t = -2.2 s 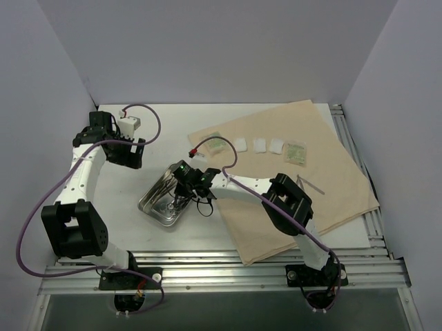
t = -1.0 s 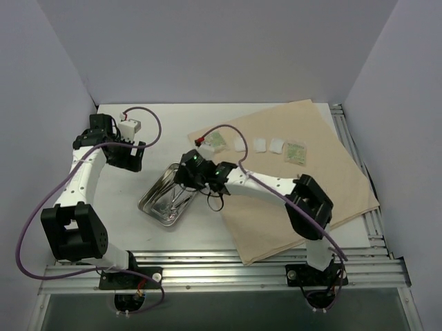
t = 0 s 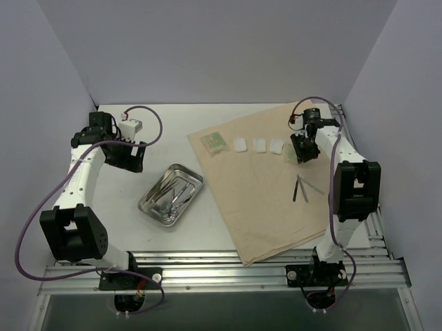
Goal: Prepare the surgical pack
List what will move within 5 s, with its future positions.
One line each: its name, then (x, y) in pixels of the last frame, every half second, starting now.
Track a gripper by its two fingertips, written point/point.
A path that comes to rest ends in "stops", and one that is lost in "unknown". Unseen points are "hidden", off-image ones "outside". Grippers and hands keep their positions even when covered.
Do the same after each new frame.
thin silver metal instrument: (311, 185) (311, 185) (311, 185) (311, 185) (312, 184) (313, 178) (291, 177) (234, 183) (176, 189) (165, 193) (165, 193)
robot's right gripper: (299, 163)/(303, 162) (311, 180)/(320, 177) (308, 185)/(314, 182) (308, 184)/(313, 182) (309, 183)/(311, 182) (313, 172)/(315, 171) (286, 156)/(288, 155) (188, 178)/(190, 178) (169, 184)/(171, 185) (162, 189)/(163, 189) (165, 193)/(166, 194)

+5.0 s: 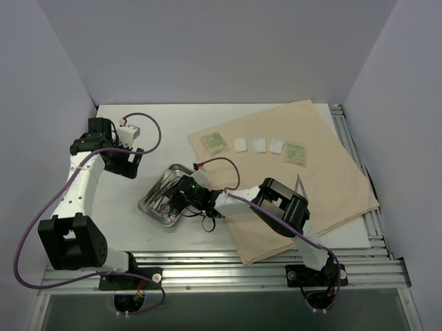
robot's left gripper: (115, 168)/(136, 175) (115, 168)/(136, 175) (115, 168)/(136, 175) (115, 165)/(136, 172) (115, 165)/(136, 172) (139, 171)/(154, 181) (153, 176)/(167, 187) (151, 175)/(165, 186) (149, 173)/(164, 184) stops
robot's right gripper: (165, 193)/(166, 194) (167, 193)/(170, 195) (185, 150)/(197, 150) (303, 164)/(319, 169) (304, 183)/(313, 186) (302, 189)/(310, 191) (303, 188)/(306, 189) (306, 180)/(308, 180) (304, 176)/(311, 178) (301, 186)/(306, 187) (303, 186)/(305, 186)

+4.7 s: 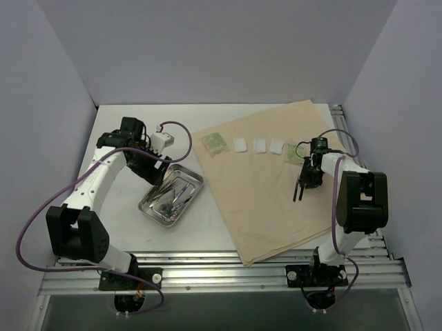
steel scalpel handle: (302, 188) (303, 184) (295, 177) (217, 169) (171, 179) (166, 193) (168, 197) stops
robot's left gripper: (147, 172)/(162, 183) (146, 172)/(161, 183) (146, 172)/(161, 183) (136, 168)/(154, 177) (123, 169)/(143, 176) (123, 169)/(143, 176) (123, 169)/(143, 176) (123, 169)/(143, 176) (123, 169)/(143, 177) (123, 169)/(143, 176) (131, 171)/(150, 179)
robot's right gripper: (301, 186)/(306, 187) (303, 185)/(305, 186) (304, 177)/(307, 178) (201, 161)/(204, 162) (167, 180)/(169, 181) (168, 191)/(170, 192) (168, 191)/(171, 193) (168, 192)/(172, 195) (170, 172)/(177, 174) (278, 159)/(292, 165) (296, 185)/(301, 188)

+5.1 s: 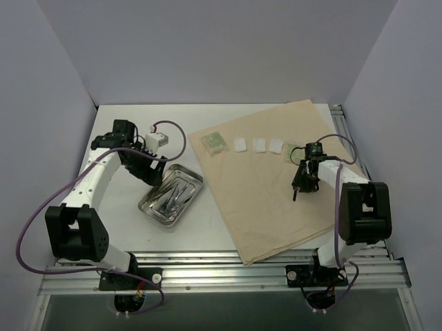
steel scalpel handle: (296, 188) (297, 183) (297, 179) (263, 180) (205, 185) (165, 191) (165, 195) stops
robot's left gripper: (146, 173)/(161, 184) (153, 175)/(168, 187) (151, 175)/(166, 186) (147, 173)/(163, 183) (127, 170)/(146, 176) (126, 170)/(146, 177) (127, 170)/(146, 177) (127, 170)/(146, 177) (128, 167)/(147, 173) (129, 160)/(149, 166) (128, 158)/(148, 165)
robot's right gripper: (295, 188)/(300, 190) (296, 189)/(299, 190) (297, 184)/(299, 184) (268, 169)/(270, 170) (171, 176)/(172, 177) (166, 187)/(167, 188) (166, 193)/(168, 195) (166, 183)/(171, 185) (205, 139)/(216, 143) (237, 134)/(248, 136) (243, 144)/(249, 145)

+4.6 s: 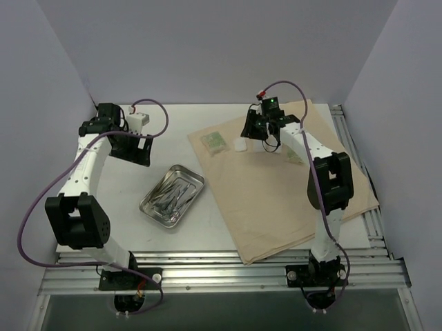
white gauze pad: (240, 145) (240, 145) (239, 144) (239, 144) (241, 140) (259, 136) (259, 142) (259, 143) (259, 143) (257, 143) (253, 143)
robot's right gripper: (241, 136)/(249, 137) (243, 144)/(249, 144) (244, 144)/(249, 144) (239, 143)/(241, 144) (242, 137)/(244, 137) (263, 132)/(264, 133) (259, 140)/(261, 141) (260, 143)/(266, 145) (260, 142)/(266, 143) (257, 142)/(262, 144) (254, 143)/(256, 144)

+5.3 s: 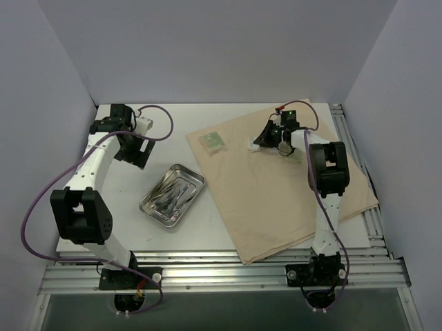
white gauze pad: (253, 143) (240, 134) (195, 153) (175, 171) (173, 176) stops
white gauze pad: (253, 146) (240, 136) (195, 155) (175, 173) (174, 177) stops
robot's left gripper: (122, 160)/(143, 168) (122, 160)/(143, 168) (112, 162)/(135, 168) (114, 167)/(136, 173) (116, 167)/(138, 173) (116, 166)/(138, 172) (116, 166)/(138, 173) (117, 166)/(139, 173) (118, 165)/(140, 171) (121, 163)/(142, 170) (129, 164)/(148, 172)
robot's right gripper: (254, 143)/(255, 144) (248, 128)/(249, 129) (191, 158)/(193, 159) (176, 172)/(178, 173) (175, 177)/(177, 178) (176, 175)/(177, 176) (177, 175)/(181, 179) (176, 167)/(181, 172) (218, 129)/(225, 132) (274, 142)/(279, 145) (277, 145)/(282, 147)

